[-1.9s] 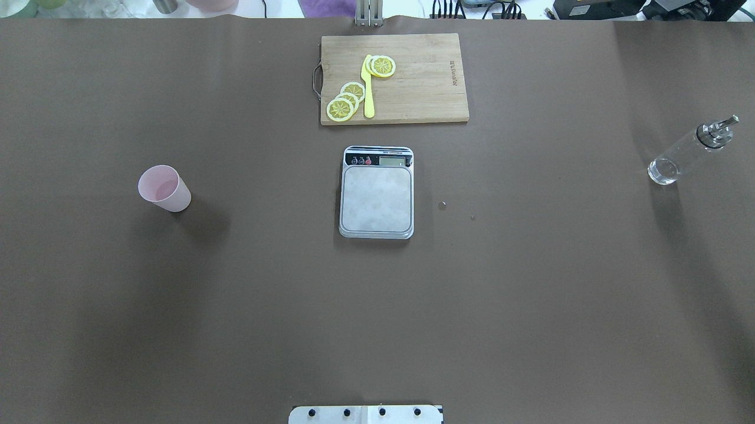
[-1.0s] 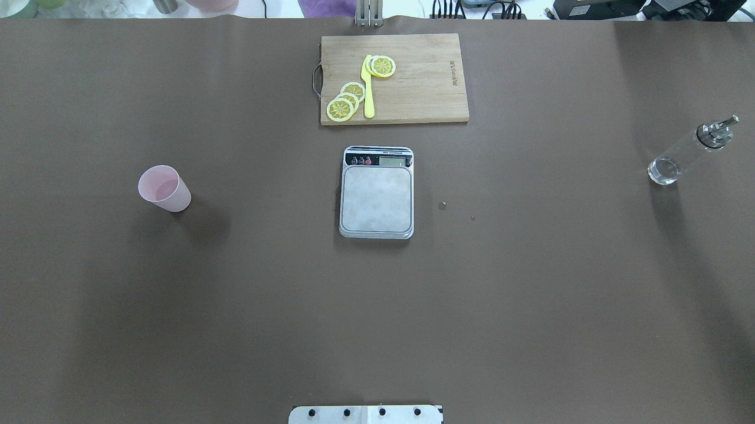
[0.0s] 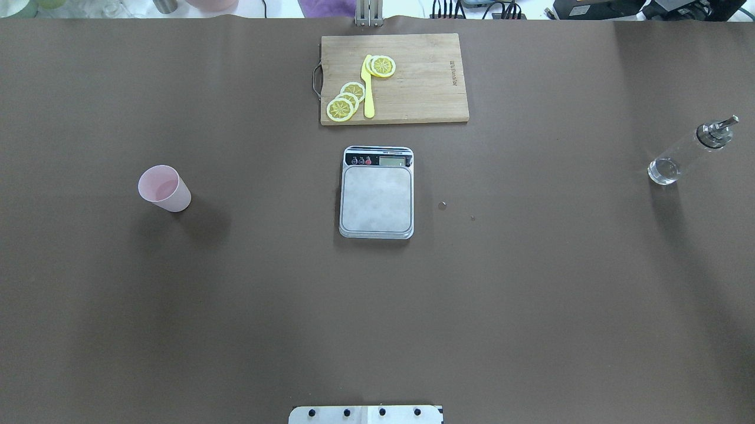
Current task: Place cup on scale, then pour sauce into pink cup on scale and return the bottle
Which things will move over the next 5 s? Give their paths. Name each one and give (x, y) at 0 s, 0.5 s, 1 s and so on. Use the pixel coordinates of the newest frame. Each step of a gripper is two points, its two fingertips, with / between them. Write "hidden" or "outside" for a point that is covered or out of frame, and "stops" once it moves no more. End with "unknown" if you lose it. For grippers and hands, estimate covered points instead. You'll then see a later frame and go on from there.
pink plastic cup: (164, 188) (164, 188) (164, 188) (164, 188) (164, 188) (164, 188) (164, 188) (167, 186) (206, 180) (267, 173) (344, 178)
left gripper: outside outside (31, 93)/(26, 100) (90, 125)/(86, 132) (133, 149)/(128, 156) (152, 166)/(148, 174) (158, 175)/(153, 184) (155, 173)/(150, 181) (191, 168)/(186, 176) (251, 162)/(246, 169) (328, 168)/(323, 174)

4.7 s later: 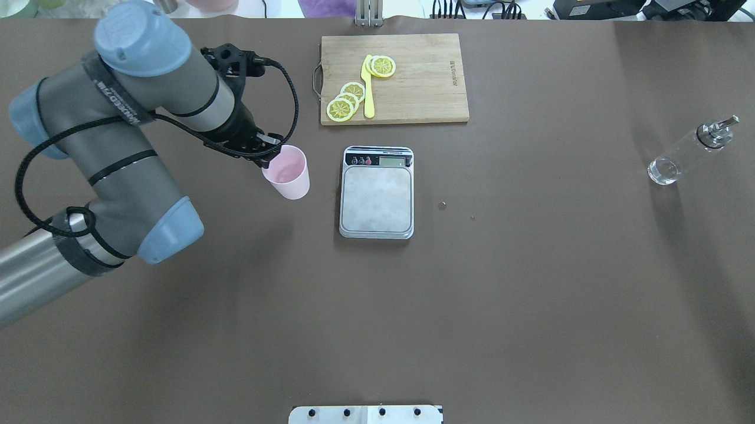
pink plastic cup: (287, 171) (360, 178) (376, 176) (379, 184) stops
left gripper: (270, 160)/(265, 167) (343, 169)/(338, 175) (361, 167)/(357, 173) (364, 174)/(360, 180) (363, 176)/(359, 181) (376, 178)/(343, 177) (370, 161)/(318, 160) (297, 134)/(247, 124) (206, 115)/(158, 92) outside outside

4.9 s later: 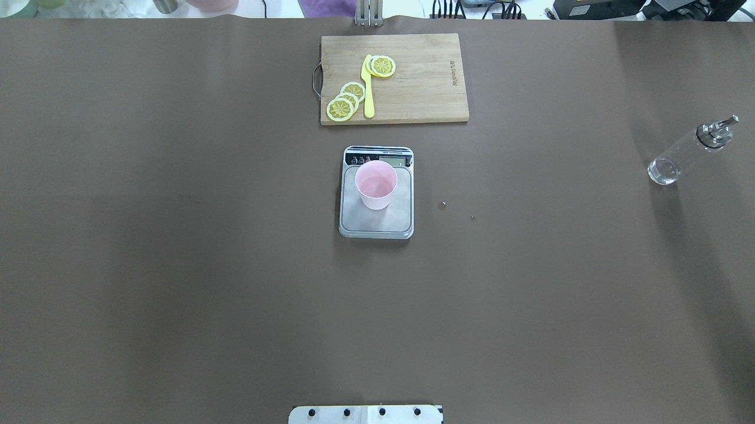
right gripper: outside outside outside (746, 213)/(737, 205) (730, 206)/(723, 198) (694, 193)/(688, 185) (675, 185)/(670, 176) (661, 177)/(658, 167) stops

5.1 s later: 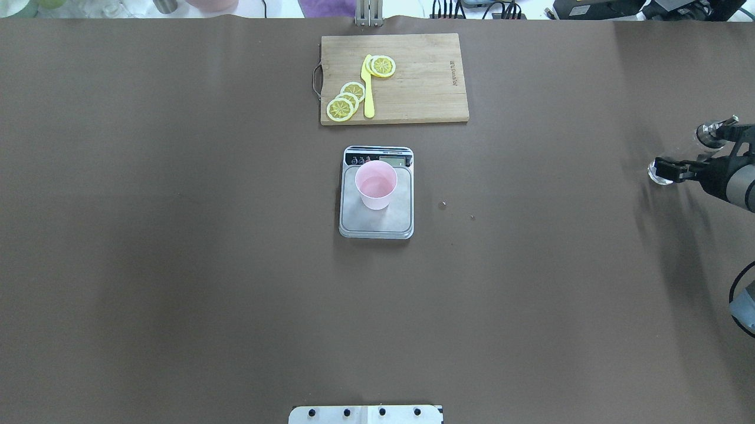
clear glass bottle with metal spout: (691, 152) (690, 151) (689, 151) (687, 147) (687, 143) (690, 136) (677, 124) (654, 115) (601, 118) (527, 130) (526, 148)
right gripper: (657, 172)/(656, 161) (659, 170)/(657, 159) (659, 168)/(658, 158) (657, 166)/(656, 155) (657, 162)/(655, 152) (660, 158)/(658, 146) (648, 150)/(647, 137) (624, 142)/(626, 129) (572, 148)/(582, 133) (501, 163)/(523, 145) (556, 157)/(535, 162)

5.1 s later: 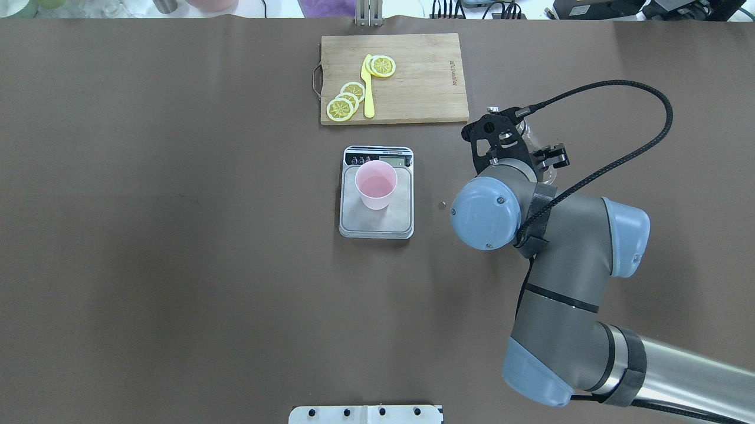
clear glass bottle with metal spout: (526, 151) (514, 160) (489, 165) (483, 168) (477, 170) (474, 171) (471, 171) (469, 172) (471, 172) stops
right gripper: (565, 155)/(537, 165) (546, 161)/(522, 171) (517, 168)/(497, 177) (513, 168)/(493, 179) (509, 167)/(489, 180) (505, 165)/(488, 181) stops

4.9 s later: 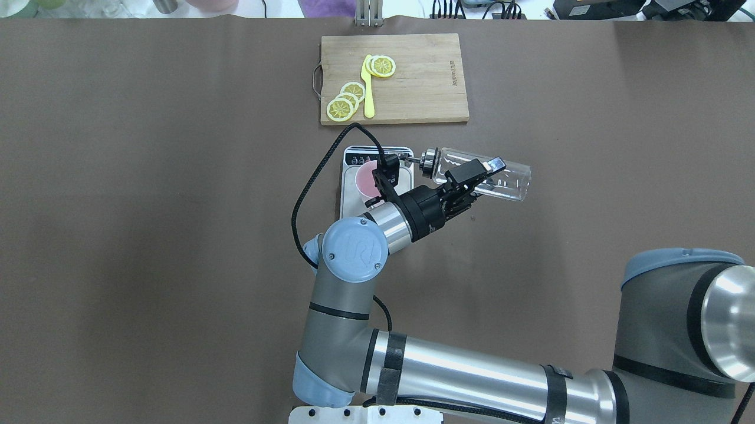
right gripper: (504, 163)/(488, 186) (506, 166)/(493, 190) (507, 167)/(496, 191) (507, 166)/(497, 191) (503, 165)/(497, 190) (504, 167)/(500, 191) (504, 168)/(501, 193) stops

